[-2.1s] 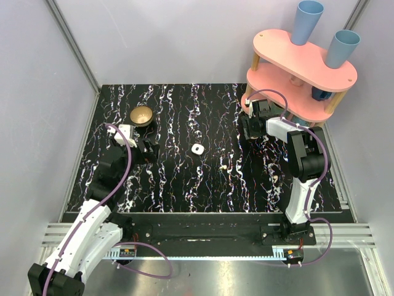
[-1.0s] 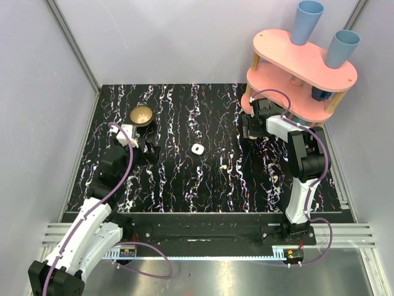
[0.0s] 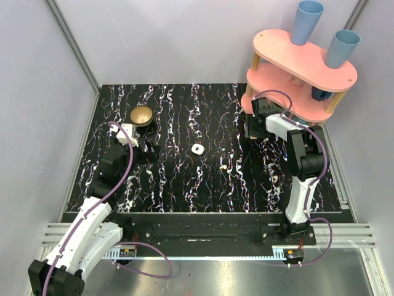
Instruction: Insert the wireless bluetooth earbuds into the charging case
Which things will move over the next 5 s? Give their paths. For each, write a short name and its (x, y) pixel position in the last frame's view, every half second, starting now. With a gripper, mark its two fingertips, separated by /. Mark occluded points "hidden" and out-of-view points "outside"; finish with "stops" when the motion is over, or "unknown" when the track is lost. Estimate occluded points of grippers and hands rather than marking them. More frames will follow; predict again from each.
cream charging case: (253, 134) (253, 134) (253, 134) (251, 135) (238, 134) (229, 137) (214, 147) (204, 148) (201, 146) stops
left gripper: (157, 162)/(161, 146) (157, 162)/(161, 146) (157, 162)/(161, 146) (157, 161)/(161, 145) (157, 159)/(161, 141) (161, 161)/(172, 142) (184, 151)/(175, 138) (199, 157)/(193, 144) (199, 155)/(195, 144) (200, 152)/(197, 142) (200, 150)/(198, 143)
right gripper: (247, 137)/(259, 137) (247, 136)/(259, 136) (246, 135)/(259, 136) (244, 137)/(256, 137) (235, 138)/(242, 132) (231, 142)/(235, 133) (215, 152)/(218, 142) (204, 153)/(209, 143) (202, 151)/(206, 141) stops

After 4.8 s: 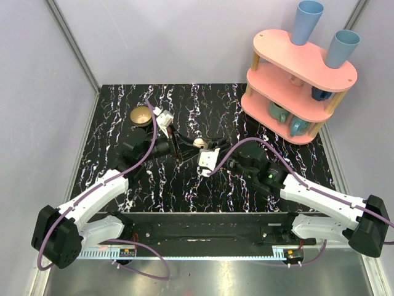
cream charging case: (201, 144) (201, 144) (198, 144) (196, 145) (184, 147) (176, 149) (180, 150) (183, 151) stops
left gripper: (200, 150)/(198, 142) (201, 149)/(199, 144) (200, 149)/(197, 145) (198, 150)/(195, 146) (188, 153)/(182, 148) (180, 155)/(173, 150) (184, 156)/(178, 149) (187, 157)/(181, 149) stops
right gripper: (202, 150)/(206, 140) (202, 150)/(206, 139) (201, 153)/(208, 136) (199, 158)/(210, 131) (195, 151)/(202, 137) (190, 146)/(193, 144) (188, 147)/(192, 148) (185, 147)/(190, 151) (183, 147)/(190, 153) stops

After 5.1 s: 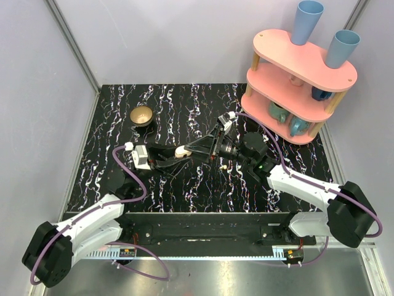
left gripper: (189, 158)/(182, 147) (190, 157)/(182, 149) (191, 157)/(183, 149) (191, 155)/(183, 148) (191, 156)/(184, 148) (191, 158)/(185, 149) (193, 160)/(186, 151) (196, 163)/(186, 155) (191, 158)/(182, 151) (188, 158)/(179, 152) (186, 158)/(177, 153)
right gripper: (185, 147)/(191, 155) (185, 148)/(191, 155) (185, 149)/(191, 155) (194, 146)/(197, 150) (192, 153)/(196, 156) (191, 156)/(194, 159) (191, 155)/(195, 158) (192, 149)/(196, 152) (200, 146)/(204, 148) (225, 156)/(231, 141) (240, 164)/(247, 136)

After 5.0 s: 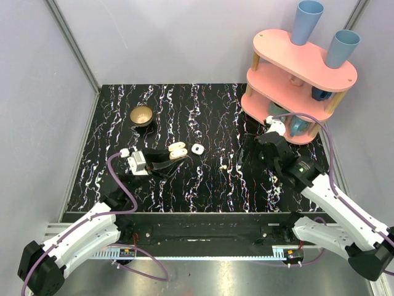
cream charging case: (178, 150) (173, 151) (169, 152) (172, 151) (173, 151) (172, 151) (172, 151) stops
left gripper: (186, 158)/(177, 153) (181, 158)/(172, 154) (177, 159)/(168, 155) (180, 158)/(170, 154) (182, 158)/(172, 154) (180, 158)/(172, 154) (180, 157)/(171, 154) (179, 157)/(169, 154) stops
right gripper: (239, 164)/(246, 136) (239, 162)/(247, 134) (239, 160)/(247, 132) (251, 159)/(259, 131) (254, 162)/(263, 137) (268, 165)/(279, 172) (268, 166)/(279, 174) stops

